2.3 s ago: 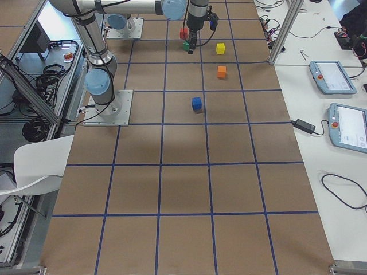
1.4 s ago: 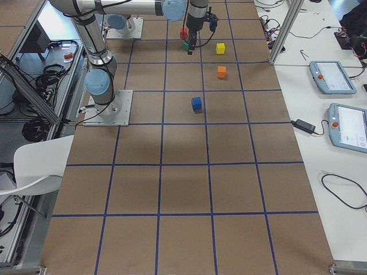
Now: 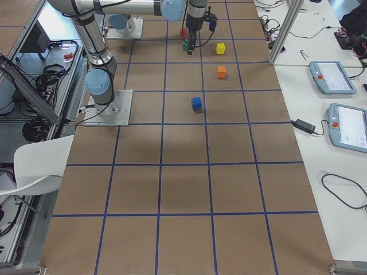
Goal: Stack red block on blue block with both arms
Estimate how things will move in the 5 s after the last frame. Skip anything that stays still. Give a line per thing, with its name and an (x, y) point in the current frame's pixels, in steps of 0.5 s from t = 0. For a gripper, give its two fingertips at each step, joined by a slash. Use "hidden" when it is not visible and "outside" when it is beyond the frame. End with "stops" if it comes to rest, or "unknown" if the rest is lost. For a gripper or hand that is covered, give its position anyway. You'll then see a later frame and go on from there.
red block: (184, 33) (184, 33) hidden hidden hidden (197, 36) (198, 46) (198, 53) (197, 57) stops
robot's left gripper: (190, 8)/(189, 15) (188, 19)/(186, 26) (185, 27)/(183, 34) (185, 30)/(184, 35) (191, 25)/(190, 30) (197, 31)/(197, 35) (198, 46)/(199, 51) (197, 54)/(198, 59) (201, 48)/(201, 56) (205, 19)/(204, 27) outside
robot's right gripper: (189, 43)/(189, 54) (189, 43)/(189, 54) (189, 43)/(189, 55) (189, 44)/(188, 55) (188, 45)/(188, 56) (188, 45)/(188, 56) (188, 46)/(188, 57) (188, 46)/(187, 57) (188, 46)/(188, 58) (191, 47)/(191, 58) (204, 45)/(205, 57)

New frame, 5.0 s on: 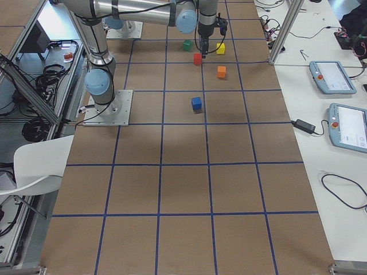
red block: (197, 58) (197, 58) (197, 58) (197, 58) (197, 58) (197, 58) (198, 56) (199, 55) (202, 55) (203, 62) (202, 72)
robot's right gripper: (205, 45)/(206, 57) (206, 45)/(208, 55) (203, 47)/(205, 57) (201, 49)/(202, 59) (199, 51)/(201, 61) (199, 53)/(201, 63) (201, 55)/(202, 62) (202, 53)/(203, 59) (206, 51)/(207, 57) (209, 57)/(210, 64) (207, 69)/(208, 76)

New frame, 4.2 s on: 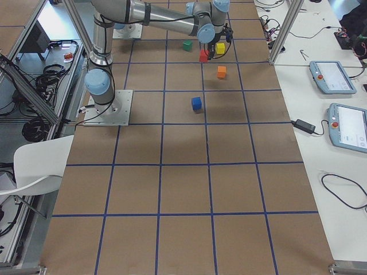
red block: (204, 56) (203, 66) (201, 77) (198, 86) (195, 95) (196, 96) stops
robot's right gripper: (209, 54)/(209, 60) (209, 62)/(209, 69) (206, 76)/(207, 83) (201, 92)/(203, 100) (199, 92)/(201, 99) (202, 92)/(205, 99) (202, 93)/(205, 100) (201, 93)/(204, 100) (200, 93)/(204, 101) (200, 90)/(205, 102) (203, 81)/(207, 93)

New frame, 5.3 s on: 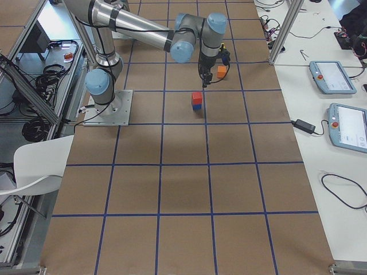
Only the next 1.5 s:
robot's right gripper: (200, 68)/(203, 81) (198, 50)/(201, 61) (199, 48)/(201, 58) (199, 44)/(198, 55)

